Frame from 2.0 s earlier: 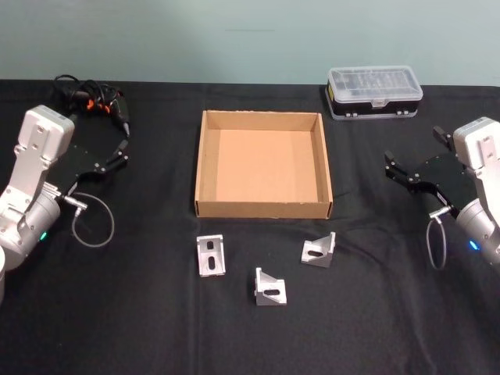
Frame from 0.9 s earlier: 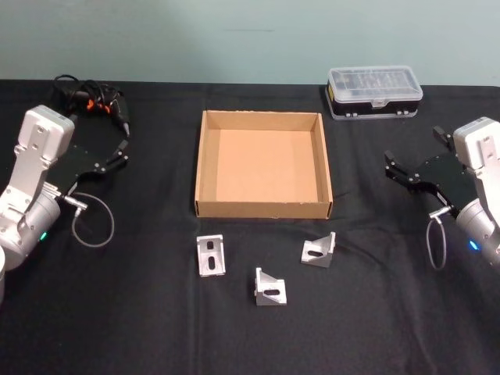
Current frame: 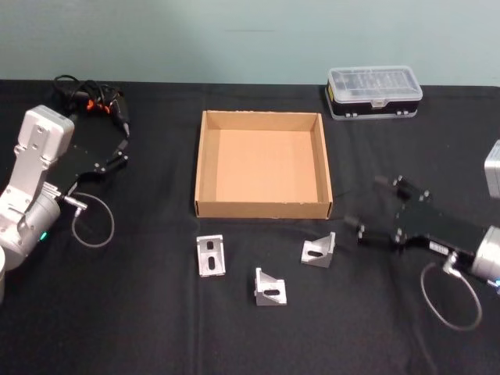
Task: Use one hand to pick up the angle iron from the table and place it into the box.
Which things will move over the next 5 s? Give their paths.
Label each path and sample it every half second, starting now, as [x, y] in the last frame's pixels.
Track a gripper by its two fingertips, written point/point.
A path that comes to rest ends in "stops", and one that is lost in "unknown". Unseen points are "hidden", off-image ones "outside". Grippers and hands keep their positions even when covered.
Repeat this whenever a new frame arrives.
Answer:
silver angle bracket: [320, 251] [320, 251] [320, 251] [320, 251] [320, 251] [320, 248] [302, 148] [276, 109] [264, 128] [266, 144] [267, 160]
robot's right gripper: [347, 222]/[375, 184] [331, 276]/[347, 230] [315, 270]/[332, 226] [311, 267]/[328, 226] [314, 258]/[325, 232] [316, 251]/[324, 232] [297, 148]/[311, 131] [268, 95]/[285, 83] [252, 131]/[268, 121] [254, 146]/[270, 135] [250, 147]/[273, 132]

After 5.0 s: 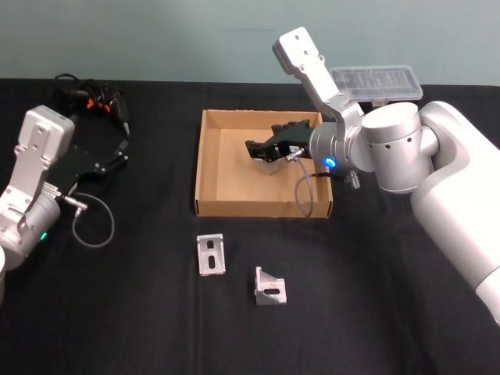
silver angle bracket: [270, 288] [270, 288] [270, 288] [270, 288] [270, 288] [270, 288] [270, 288] [270, 288] [270, 288] [265, 265] [260, 242]
robot's right gripper: [250, 147]/[273, 132] [245, 151]/[280, 128] [249, 130]/[284, 108] [270, 150]/[298, 118] [291, 252]/[297, 208] [279, 300]/[275, 251] [261, 305]/[262, 256] [252, 306]/[255, 258] [248, 308]/[251, 261] [248, 297]/[250, 270] [242, 270]/[245, 248]

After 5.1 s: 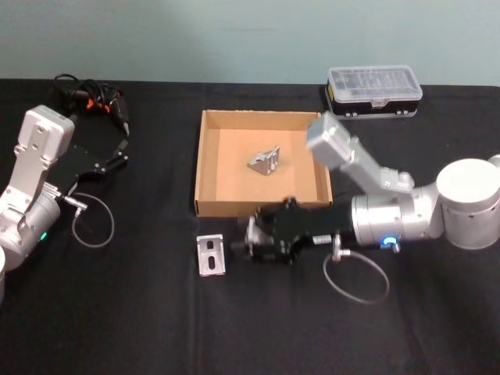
silver angle bracket: [259, 237] [273, 189] [286, 141] [292, 115] [286, 124] [280, 133] [278, 137] stops
robot's right gripper: [237, 248]/[241, 227] [238, 131]/[251, 116] [274, 106]/[291, 96] [276, 120]/[293, 111] [279, 131]/[295, 123] [274, 133]/[297, 121] [268, 136]/[304, 118] [251, 119]/[287, 98] [212, 163]/[237, 129] [206, 241]/[216, 194] [216, 266]/[225, 219]

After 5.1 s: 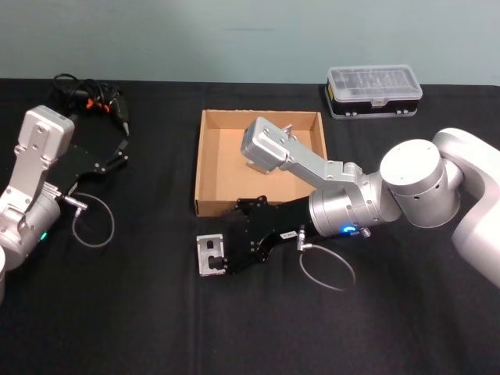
silver angle bracket: [211, 255] [211, 255] [211, 255] [211, 255] [211, 255] [209, 255] [202, 237] [209, 153] [236, 128] [242, 130] [248, 131]
robot's right gripper: [216, 265]/[225, 219] [209, 262]/[220, 217] [206, 263]/[217, 219] [207, 259]/[215, 223] [210, 248]/[214, 233] [213, 242]/[214, 237] [207, 224]/[208, 220] [218, 142]/[220, 138] [244, 118]/[247, 115] [265, 113]/[268, 110] [265, 121]/[269, 118]

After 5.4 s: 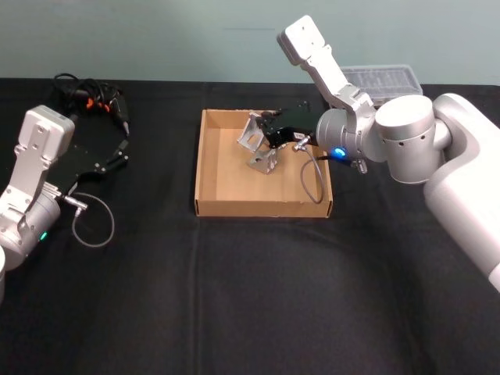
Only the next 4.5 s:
silver angle bracket: [253, 132] [247, 135] [244, 146] [238, 151] stops
robot's right gripper: [260, 123]/[263, 120] [255, 122]/[258, 120] [249, 125]/[260, 116] [241, 132]/[268, 109] [237, 118]/[270, 91] [306, 103]/[347, 86] [365, 125]/[410, 114] [366, 135]/[411, 124] stops

